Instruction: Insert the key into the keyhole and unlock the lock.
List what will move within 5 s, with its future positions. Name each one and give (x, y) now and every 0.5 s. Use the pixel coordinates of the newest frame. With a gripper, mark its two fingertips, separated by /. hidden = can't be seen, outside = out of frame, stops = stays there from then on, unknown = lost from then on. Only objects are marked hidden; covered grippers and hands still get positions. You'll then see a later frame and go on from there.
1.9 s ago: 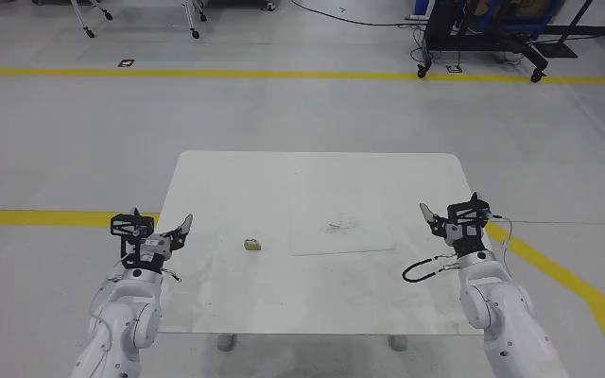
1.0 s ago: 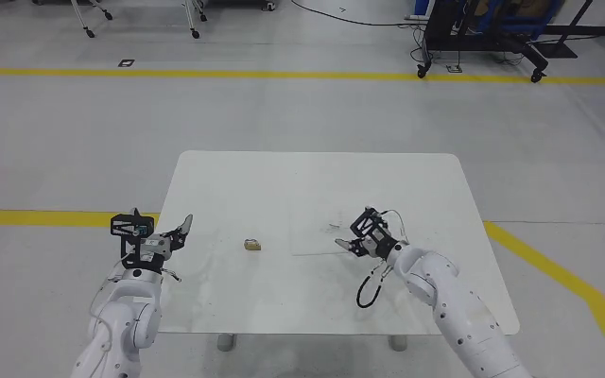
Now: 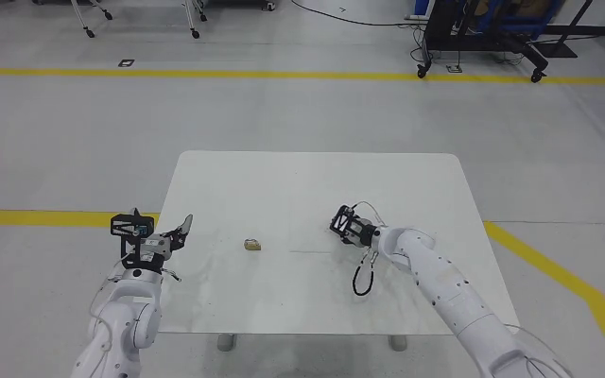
small silver key: hidden hidden hidden (343, 224) (343, 224) (343, 224) (343, 224) (342, 223) (336, 220) (328, 221) (321, 215)
robot's left gripper: (136, 211)/(197, 218) (136, 211)/(197, 218) (136, 211)/(197, 218) (229, 189)/(274, 220) (280, 190)/(316, 225) (286, 200)/(317, 235) (282, 170)/(318, 205) (261, 148)/(305, 185) (206, 160)/(253, 171) (245, 180)/(252, 178) (286, 215)/(283, 212)
robot's right gripper: (333, 223)/(333, 222) (336, 220)/(336, 220) (342, 222)/(342, 222) (342, 222)/(342, 222) (342, 222)/(342, 222) (342, 222)/(342, 222) (342, 222)/(342, 222) (341, 224)/(341, 224) (337, 216)/(337, 216) (326, 219)/(326, 219) (324, 210)/(324, 210)

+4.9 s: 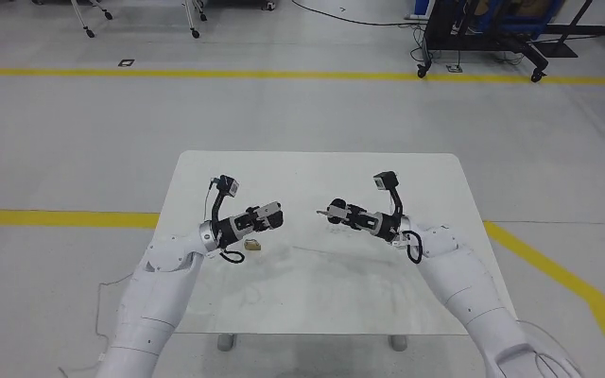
small silver key: (323, 213) (311, 224) (308, 227) (309, 227) (309, 227) (309, 229) (310, 233) (310, 234) (319, 228) (327, 221) (327, 221)
robot's left gripper: (282, 213)/(276, 205) (302, 221)/(306, 226) (311, 228)/(311, 228) (310, 228)/(311, 229) (311, 229)/(311, 229) (308, 227)/(308, 227) (310, 233)/(311, 233) (312, 235)/(312, 235) (300, 222)/(305, 228) (281, 201)/(295, 214) (243, 193)/(261, 235)
robot's right gripper: (327, 208)/(327, 208) (312, 225)/(312, 225) (308, 227)/(308, 227) (311, 223)/(311, 223) (311, 226)/(310, 225) (320, 231)/(319, 226) (313, 239)/(313, 234) (312, 235)/(312, 235) (320, 229)/(320, 229) (331, 223)/(331, 223) (331, 223)/(331, 223)

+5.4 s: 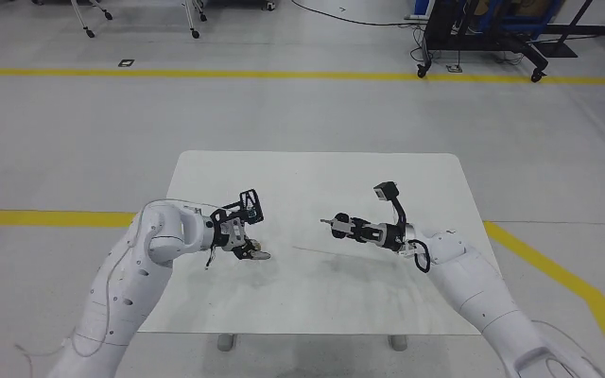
small silver key: (327, 221) (327, 221) (327, 221) (327, 221) (325, 219) (318, 210) (317, 206) (323, 194) (323, 196) (319, 203) (315, 210)
brass padlock: (252, 245) (250, 249) (248, 254) (249, 251) (255, 238) (270, 215) (275, 218) (272, 198) (279, 206) (285, 205) (291, 204)
robot's left gripper: (257, 213)/(269, 263) (252, 226)/(256, 270) (254, 247)/(255, 251) (256, 244)/(256, 244) (263, 236)/(263, 237) (273, 206)/(273, 206) (280, 203)/(280, 203) (277, 190)/(277, 189) (283, 200)/(283, 199) (283, 191)/(283, 191) (295, 203)/(295, 203)
robot's right gripper: (331, 223)/(331, 223) (331, 223)/(331, 223) (331, 223)/(331, 223) (331, 223)/(331, 223) (330, 224)/(330, 224) (322, 213)/(322, 213) (318, 210)/(318, 210) (326, 197)/(326, 197) (329, 199)/(329, 199) (329, 198)/(329, 198) (310, 211)/(311, 211)

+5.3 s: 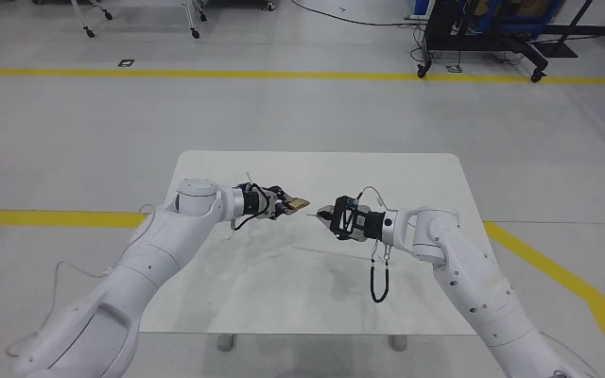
robot's right gripper: (317, 216)/(317, 216) (318, 215)/(318, 215) (323, 218)/(323, 217) (326, 208)/(326, 207) (316, 208)/(316, 207) (322, 210)/(322, 209) (314, 214)/(314, 214) stops

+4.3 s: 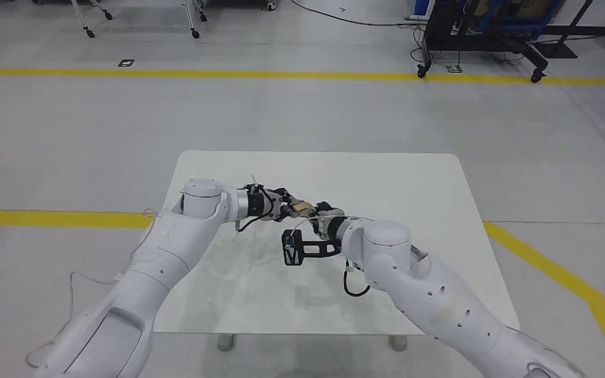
small silver key: (309, 212) (311, 212) (313, 212) (311, 208) (309, 203) stops
brass padlock: (300, 207) (300, 207) (302, 208) (300, 204) (299, 199) (298, 192) stops
robot's left gripper: (305, 205)/(306, 204) (306, 205)/(306, 205) (307, 207)/(307, 206) (307, 206)/(307, 205) (300, 186)/(300, 185) (297, 181)/(297, 180) (300, 187)/(300, 187) (302, 189)/(302, 189) (302, 188)/(302, 188) stops
robot's right gripper: (307, 212)/(307, 211) (311, 211)/(311, 210) (313, 211)/(313, 210) (313, 224)/(313, 192) (310, 230)/(323, 175) (304, 229)/(325, 188) (303, 217)/(319, 186) (308, 203)/(309, 200) (310, 202)/(311, 202) (315, 201)/(315, 201) (309, 207)/(319, 194)

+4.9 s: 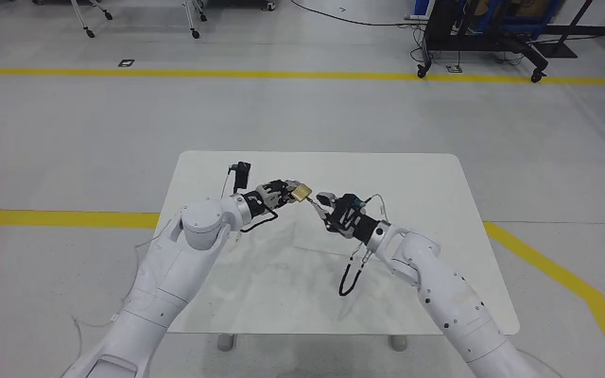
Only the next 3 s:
small silver key: (308, 198) (309, 198) (309, 198) (310, 199) (319, 209) (327, 219) (328, 221)
brass padlock: (298, 191) (298, 191) (298, 192) (299, 194) (309, 207) (319, 220) (321, 229)
robot's left gripper: (299, 184)/(300, 184) (300, 185)/(300, 184) (300, 185)/(300, 185) (298, 184)/(298, 184) (316, 221)/(317, 221) (320, 219)/(324, 216) (289, 198)/(315, 170)
robot's right gripper: (312, 203)/(317, 196) (309, 201)/(309, 200) (314, 199)/(314, 198) (305, 210)/(322, 188) (340, 208)/(379, 168) stops

